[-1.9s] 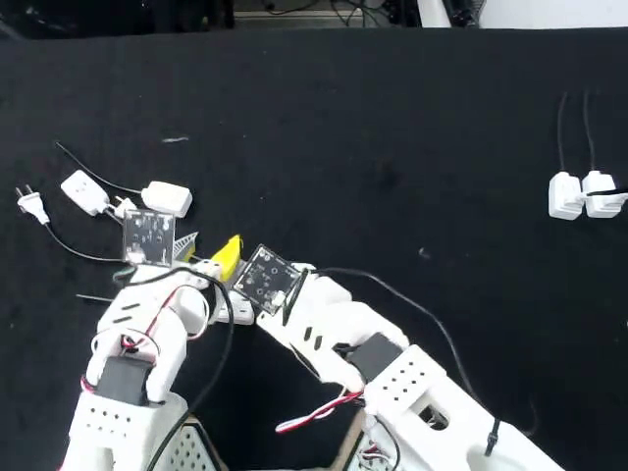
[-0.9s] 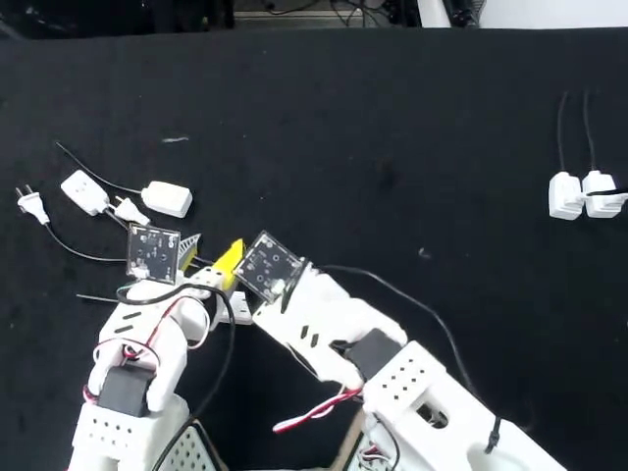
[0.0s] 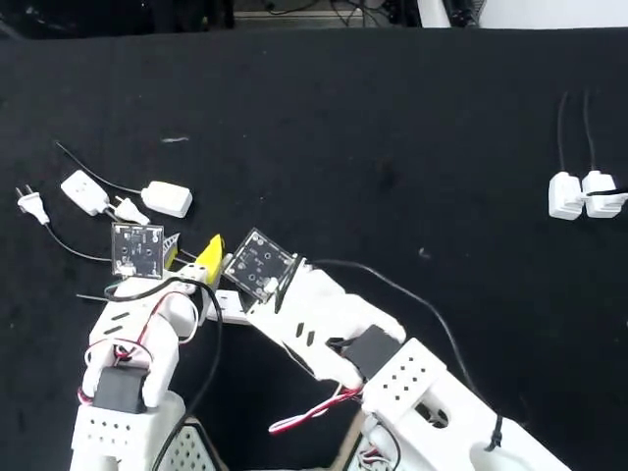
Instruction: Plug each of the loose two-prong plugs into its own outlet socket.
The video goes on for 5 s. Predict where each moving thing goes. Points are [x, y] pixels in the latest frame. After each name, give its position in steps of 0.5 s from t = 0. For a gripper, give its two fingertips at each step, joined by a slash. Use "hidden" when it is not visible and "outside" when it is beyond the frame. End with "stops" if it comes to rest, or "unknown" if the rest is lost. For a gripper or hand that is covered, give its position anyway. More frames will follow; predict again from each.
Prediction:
left gripper: [219, 235]/[180, 234] [222, 239]/[183, 238] [228, 248]/[190, 243] [230, 248]/[191, 244] [230, 254]/[193, 250] [231, 258]/[194, 253] [230, 256]/[192, 251] [221, 250]/[182, 246] [212, 247]/[173, 244] [212, 247]/[173, 244] [205, 245]/[165, 243]
right gripper: [234, 272]/[242, 261] [239, 273]/[248, 261] [242, 276]/[251, 264] [242, 277]/[251, 265] [242, 278]/[251, 266] [242, 279]/[251, 267] [243, 278]/[252, 266] [254, 281]/[262, 270] [259, 293]/[267, 282] [253, 293]/[261, 282] [254, 297]/[263, 287]

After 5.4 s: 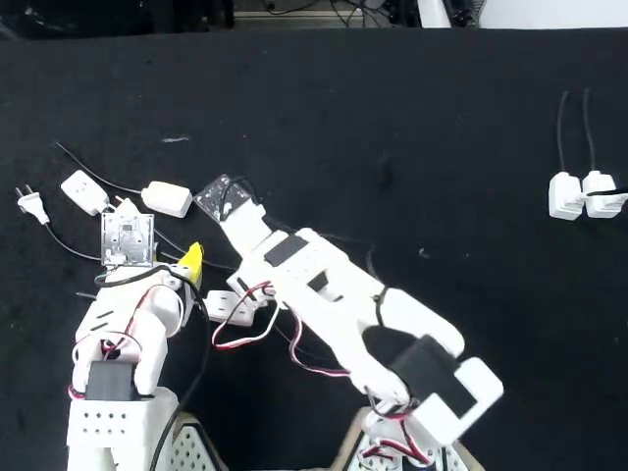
white two-prong plug with black cord: hidden hidden hidden hidden hidden [309, 298] [308, 296] hidden [251, 257] [235, 272] hidden
left gripper: [197, 242]/[157, 242] [197, 242]/[157, 242] [197, 242]/[157, 242] [197, 242]/[157, 242] [197, 242]/[157, 242] [197, 242]/[157, 242] [198, 244]/[158, 244] [192, 241]/[153, 244] [184, 232]/[144, 239] [191, 231]/[151, 237] [208, 235]/[169, 236]
right gripper: [256, 301]/[265, 291] [274, 276]/[284, 267] [301, 300]/[309, 290] [307, 308]/[315, 297] [309, 307]/[317, 297] [309, 306]/[318, 295] [308, 288]/[317, 278] [289, 262]/[299, 252] [251, 266]/[261, 255] [236, 283]/[244, 271] [233, 285]/[242, 273]

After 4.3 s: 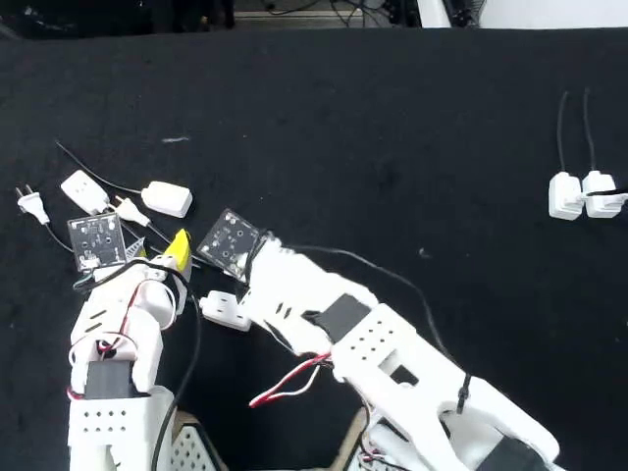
white two-prong plug with black cord: [235, 272] hidden hidden hidden [230, 274] [232, 275] [235, 276] [237, 277] hidden [264, 292] hidden
left gripper: [184, 230]/[144, 237] [201, 234]/[162, 237] [219, 238]/[180, 236] [222, 239]/[183, 235] [217, 238]/[177, 236] [218, 239]/[179, 237] [223, 240]/[183, 237] [227, 244]/[188, 239] [229, 255]/[191, 249] [198, 243]/[158, 245] [160, 234]/[122, 246]
right gripper: [237, 282]/[245, 270] [234, 284]/[243, 272] [232, 287]/[240, 275] [231, 286]/[239, 274] [231, 284]/[240, 272] [233, 284]/[242, 272] [235, 286]/[244, 273] [236, 285]/[245, 272] [238, 279]/[248, 267] [275, 281]/[282, 268] [264, 297]/[272, 282]

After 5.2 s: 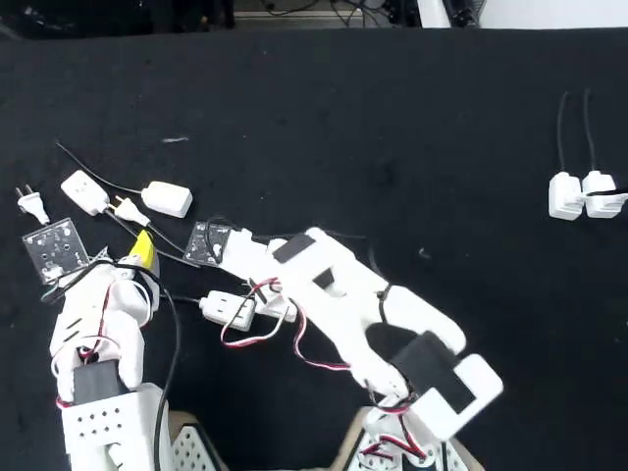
white two-prong plug with black cord: hidden hidden [238, 259] [221, 274] [220, 277] hidden hidden hidden hidden [225, 281] [238, 276]
left gripper: [145, 231]/[107, 246] [159, 231]/[121, 244] [174, 231]/[135, 241] [189, 226]/[149, 233] [203, 234]/[163, 234] [208, 235]/[169, 235] [208, 235]/[169, 236] [209, 237]/[170, 238] [208, 240]/[170, 240] [200, 240]/[161, 242] [164, 233]/[126, 244]
right gripper: [260, 303]/[268, 287] [250, 286]/[258, 272] [239, 269]/[248, 257] [223, 285]/[231, 272] [219, 287]/[227, 275] [213, 291]/[221, 278] [215, 291]/[224, 279] [215, 291]/[224, 278] [217, 290]/[225, 278] [224, 289]/[233, 277] [242, 290]/[250, 277]

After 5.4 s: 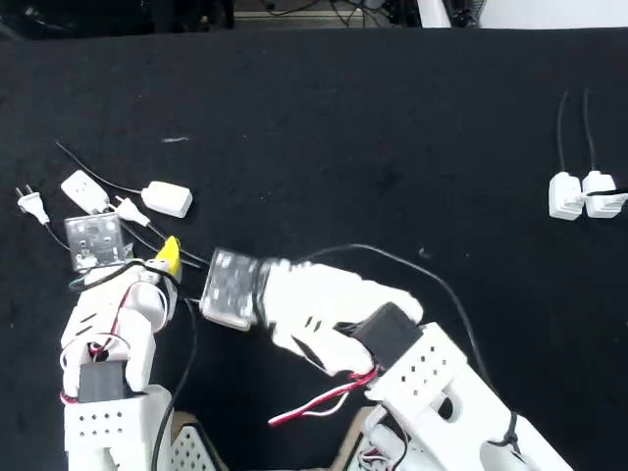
white outlet socket with black cord: [229, 310] [229, 310] [229, 310] [243, 314] [265, 321] hidden hidden [279, 320] [278, 324] [283, 315] [286, 310]
left gripper: [173, 236]/[133, 244] [190, 257]/[154, 258] [193, 280]/[173, 282] [210, 304]/[202, 304] [219, 313]/[211, 313] [178, 309]/[171, 312] [147, 315]/[140, 319] [131, 335]/[125, 339] [128, 339]/[122, 343] stops
right gripper: [253, 310]/[257, 296] [299, 307]/[301, 293] [323, 291]/[327, 279] [325, 295]/[329, 282] [325, 305]/[327, 292] [315, 318]/[315, 306] [302, 325]/[300, 312] [286, 319]/[283, 306] [266, 330]/[264, 317] [280, 314]/[278, 301] [292, 308]/[290, 295]

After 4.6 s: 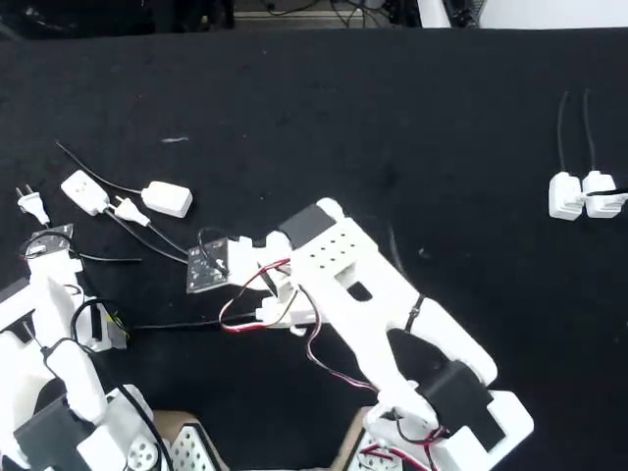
right gripper: [285, 309]/[283, 296] [294, 307]/[291, 294] [298, 305]/[291, 294] [296, 303]/[289, 292] [293, 306]/[287, 295] [290, 309]/[283, 298] [291, 306]/[284, 295] [294, 302]/[287, 291] [295, 304]/[288, 293] [293, 300]/[286, 289] [304, 291]/[298, 281]

